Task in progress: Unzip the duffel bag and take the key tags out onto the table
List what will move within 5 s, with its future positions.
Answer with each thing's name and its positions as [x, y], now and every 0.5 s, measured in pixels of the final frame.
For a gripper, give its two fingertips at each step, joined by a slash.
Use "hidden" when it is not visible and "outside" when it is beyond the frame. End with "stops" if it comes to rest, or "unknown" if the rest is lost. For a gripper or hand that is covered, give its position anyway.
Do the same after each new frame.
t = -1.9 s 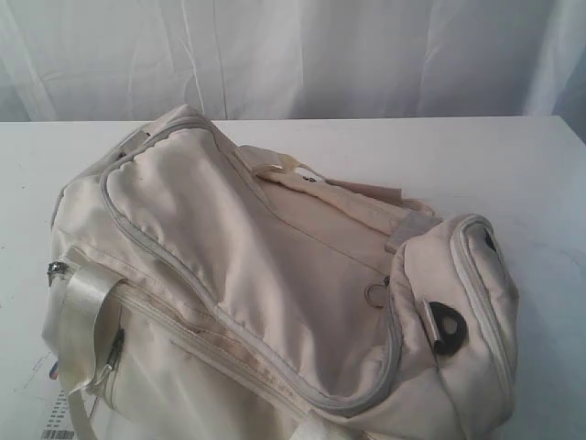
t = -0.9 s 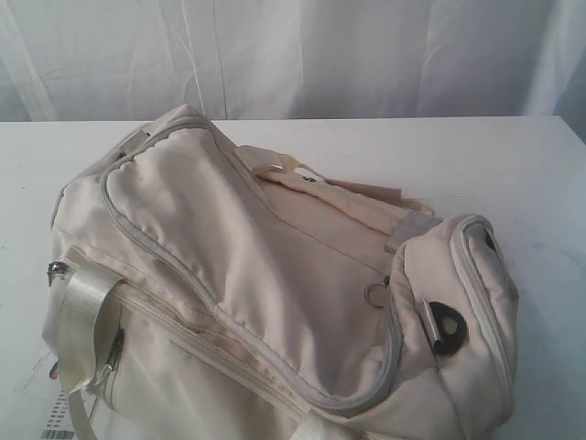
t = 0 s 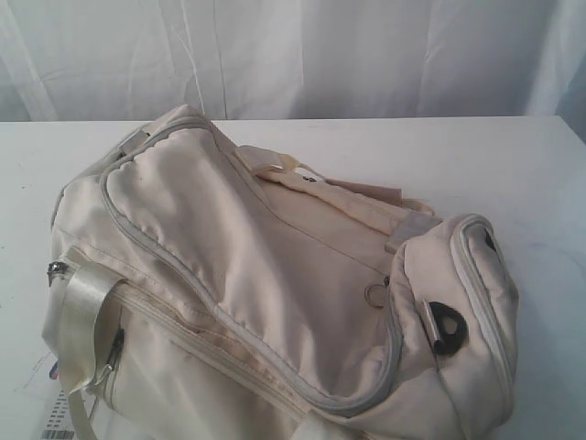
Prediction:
cream duffel bag: [266, 293] [266, 293] [266, 293] [266, 293] [266, 293] [266, 293] [266, 293] [266, 293] [263, 295] [251, 301] [249, 306]
robot's left gripper: outside outside outside outside outside outside/[65, 141] [118, 112]/[191, 115] [168, 143]/[219, 147] [186, 148]/[193, 149] [99, 168]/[108, 170] [12, 201]/[23, 202]
robot's right gripper: outside outside outside outside outside [529, 163]/outside [418, 272]/[494, 290] [424, 286]/[481, 301] [450, 289]/[460, 291] [454, 268]/[460, 270] [447, 257]/[454, 259]

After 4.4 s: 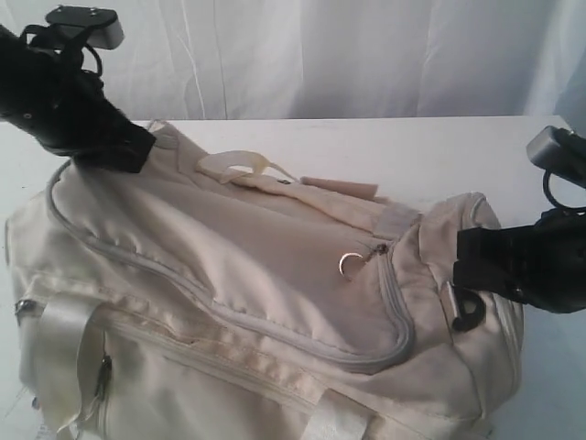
cream duffel bag: [252, 300] [250, 305] [247, 310] [246, 314] [250, 315] stops
robot's left gripper: [129, 159]/[137, 161] [26, 195]/[36, 196] outside outside outside [66, 139]/[127, 113] [201, 116]/[231, 64] [317, 139]/[367, 115] [328, 182]/[377, 173] [341, 185]/[360, 182] [344, 178]/[355, 177]
robot's right gripper: [455, 276]/[462, 278] [447, 258]/[454, 261] [435, 254]/[441, 257] [444, 235]/[450, 238] [451, 234]/[457, 237] [452, 234]/[458, 237] [450, 237]/[457, 239] [448, 240]/[454, 241] stops

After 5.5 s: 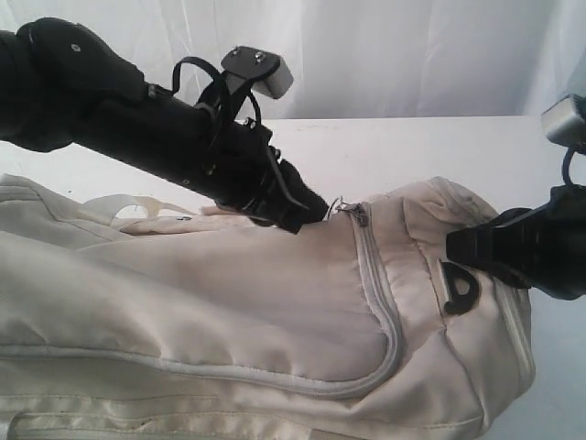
robot's left gripper: [307, 200]/[329, 211] [283, 234]/[325, 260] [289, 254]/[330, 279] [292, 258]/[334, 282] [292, 236]/[336, 258] [311, 236]/[359, 241] [338, 231]/[384, 231] [339, 257]/[385, 256] [353, 263]/[390, 262] [360, 266]/[385, 265] [366, 249]/[392, 248]
robot's right gripper: [450, 245]/[456, 245] [430, 201]/[477, 190] [389, 257]/[413, 199] [386, 264]/[398, 228] [407, 254]/[408, 252] [427, 285]/[427, 284] stops

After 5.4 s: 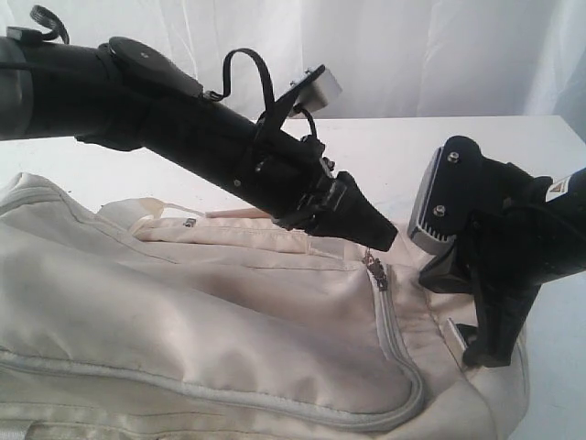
cream duffel bag: [253, 324] [253, 324] [251, 322] [250, 320] [249, 318] [249, 317] [248, 315] stops
robot's left gripper: [373, 235]/[396, 237] [382, 256]/[385, 257] [342, 305]/[357, 313] [352, 263]/[391, 273] [367, 279]/[404, 286] [372, 277]/[396, 281] [372, 267]/[396, 272] [386, 291]/[399, 295] [338, 251]/[372, 280] [348, 249]/[375, 291] [369, 255]/[388, 284]
robot's right gripper: [428, 284]/[428, 283] [426, 272]/[427, 271] [420, 240]/[420, 239] [415, 203]/[416, 203] [413, 202]/[413, 202] [414, 193]/[414, 192] [415, 187]/[415, 187] [416, 179]/[417, 179] stops

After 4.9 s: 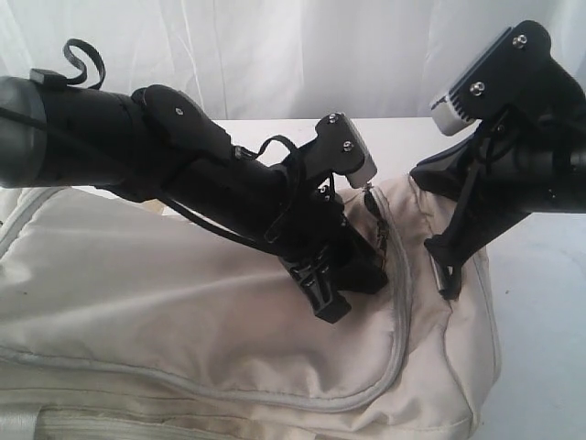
robot's left gripper: [369, 255]/[388, 284] [371, 251]/[387, 284] [377, 316]/[386, 355] [380, 384]/[381, 426] [340, 398]/[346, 436] outside outside outside outside outside outside
robot's right gripper: [417, 175]/[418, 175] [418, 174]/[418, 174] [417, 175]/[418, 175] [418, 173]/[419, 173] [425, 152]/[426, 151] [413, 180]/[439, 141] [448, 345]/[450, 252] [460, 396]/[454, 294] [459, 394]/[455, 295] [459, 393]/[455, 295] [458, 389]/[455, 292]

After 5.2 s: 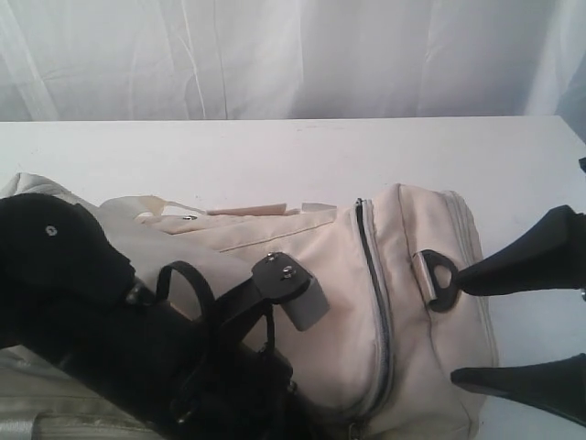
robot's right gripper: [457, 385]/[455, 288] [457, 381]/[455, 285] [457, 390]/[454, 292] outside/[418, 352] [413, 421]/[379, 321] [387, 426]/[354, 355] [375, 360]/[372, 349] [376, 355]/[373, 344] [373, 337]/[371, 327] [374, 334]/[372, 323] [382, 319]/[381, 308]

